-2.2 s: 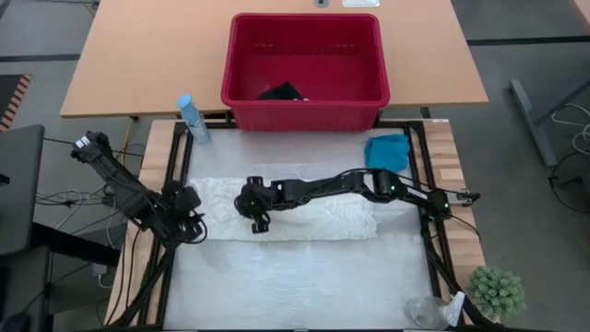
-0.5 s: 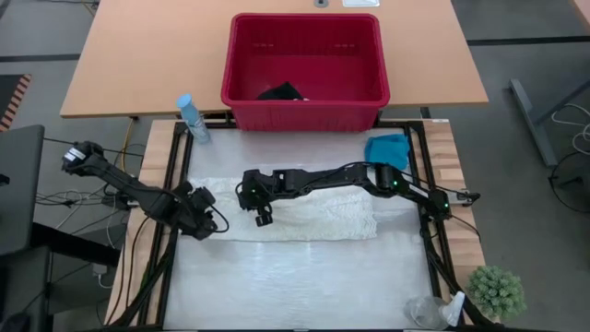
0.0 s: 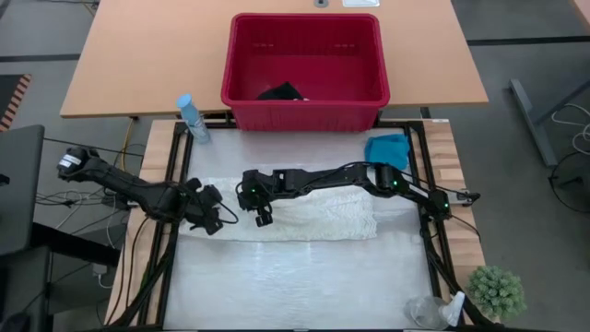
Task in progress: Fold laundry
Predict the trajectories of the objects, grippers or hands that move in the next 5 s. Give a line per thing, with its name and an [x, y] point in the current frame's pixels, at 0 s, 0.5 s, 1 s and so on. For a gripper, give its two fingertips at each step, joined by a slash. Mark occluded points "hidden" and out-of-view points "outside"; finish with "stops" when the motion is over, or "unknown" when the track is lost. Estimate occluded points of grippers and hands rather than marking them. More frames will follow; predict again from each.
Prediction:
robot's left gripper: [217, 202]/[220, 208] [221, 203]/[221, 203] [215, 194]/[215, 194] stops
robot's right gripper: [243, 203]/[243, 202] [245, 203]/[245, 202] [251, 203]/[250, 203] [251, 209]/[250, 202] [248, 214]/[245, 204] [244, 214]/[241, 205] [244, 213]/[242, 205] [244, 208]/[244, 207] [245, 195]/[245, 195] [252, 191]/[252, 191] [254, 192]/[254, 192]

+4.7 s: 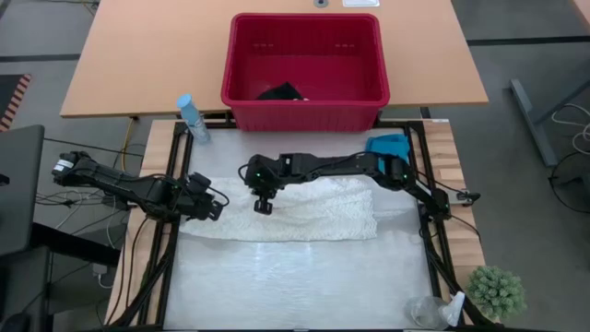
robot's left gripper: [214, 197]/[214, 197] [217, 200]/[217, 200] [217, 211]/[217, 211] [216, 214]/[216, 214] [214, 224]/[215, 225] [218, 225]/[220, 231] [213, 220]/[217, 230] [213, 217]/[218, 228] [213, 217]/[218, 227] [214, 194]/[222, 204] [218, 205]/[224, 216]
robot's right gripper: [253, 190]/[253, 190] [255, 199]/[255, 199] [252, 218]/[252, 218] [250, 222]/[250, 221] [251, 227]/[250, 220] [243, 213]/[242, 204] [239, 219]/[238, 209] [238, 221]/[238, 212] [242, 232]/[241, 227] [243, 225]/[243, 220] [244, 212]/[244, 207]

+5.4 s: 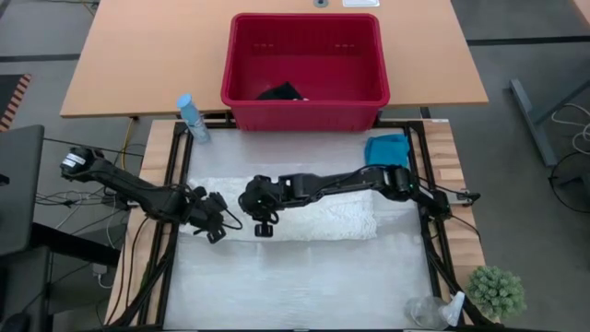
robot's left gripper: [219, 213]/[223, 221] [224, 220]/[224, 220] [219, 229]/[219, 230] [218, 229]/[219, 235] [217, 225]/[218, 237] [216, 225]/[217, 236] [215, 225]/[217, 236] [222, 220]/[225, 231] [227, 212]/[232, 223] [227, 208]/[232, 219] [235, 210]/[239, 221]
robot's right gripper: [247, 213]/[247, 208] [252, 214]/[252, 209] [252, 218]/[251, 213] [241, 219]/[240, 213] [235, 221]/[234, 216] [236, 216]/[236, 211] [238, 224]/[237, 220] [241, 228]/[240, 223] [245, 223]/[244, 219] [240, 217]/[239, 212] [291, 218]/[291, 215]

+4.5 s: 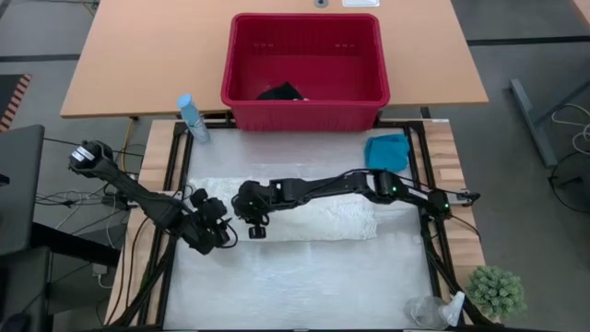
robot's left gripper: [227, 208]/[232, 219] [235, 210]/[239, 221] [252, 200]/[255, 210] [268, 177]/[270, 187] [271, 168]/[272, 175] [257, 166]/[257, 166] [251, 181]/[252, 181] [246, 185]/[246, 185] [240, 187]/[240, 187] [254, 165]/[254, 165] [290, 157]/[291, 160]
robot's right gripper: [240, 217]/[239, 212] [291, 218]/[291, 215] [307, 196]/[307, 195] [361, 148]/[361, 147] [364, 150]/[364, 150] [357, 170]/[357, 170] [350, 182]/[350, 182] [353, 189]/[353, 188] [360, 188]/[360, 188] [365, 178]/[365, 178] [371, 204]/[381, 202]

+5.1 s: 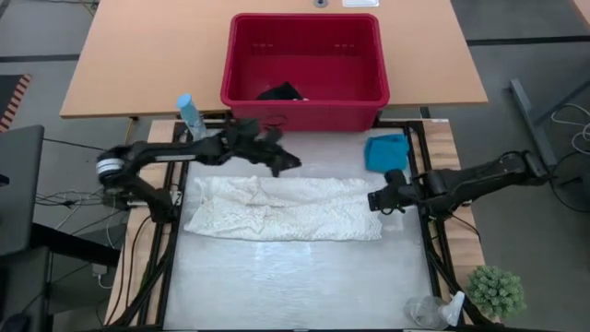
white towel: [286, 209] [286, 209] [286, 209] [286, 209] [286, 209] [286, 209] [287, 208] [286, 208] [283, 207] [270, 208] [260, 208]
robot's left gripper: [300, 161]/[302, 164] [346, 204]/[345, 205] [350, 210]/[350, 210] [347, 206]/[347, 206] [345, 205]/[345, 205] [343, 205]/[343, 205] [340, 204]/[340, 204] [316, 167]/[316, 167] [281, 166]/[281, 166] [268, 164]/[268, 164] [262, 166]/[262, 166]
robot's right gripper: [370, 201]/[381, 199] [374, 199]/[384, 199] [376, 200]/[378, 201] [370, 205]/[383, 206] [361, 207]/[379, 209] [362, 209]/[378, 210] [362, 212]/[368, 212] [361, 210]/[362, 210] [348, 202]/[349, 202] [327, 198]/[328, 198] [292, 200]/[293, 200]

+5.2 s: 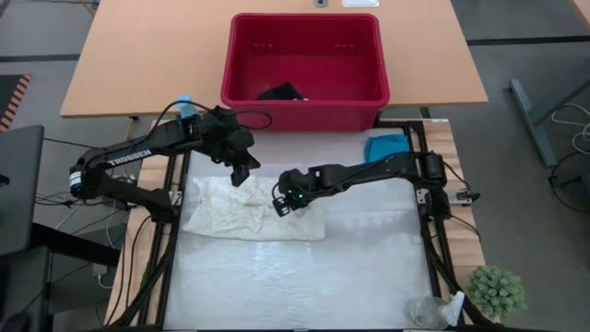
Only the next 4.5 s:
robot's left gripper: [260, 166]/[260, 166] [259, 166]/[259, 166] [258, 168]/[258, 168] [273, 185]/[273, 185] [279, 203]/[279, 203] [275, 216]/[275, 216] [271, 212]/[271, 213] [274, 201]/[274, 201] [242, 209]/[242, 209] [249, 207]/[249, 207]
robot's right gripper: [286, 203]/[286, 203] [277, 204]/[281, 201] [270, 204]/[278, 196] [310, 206]/[320, 199] [312, 207]/[326, 204] [308, 204]/[321, 204] [305, 210]/[315, 210] [311, 209]/[313, 209] [314, 210]/[316, 210] [322, 208]/[324, 208]

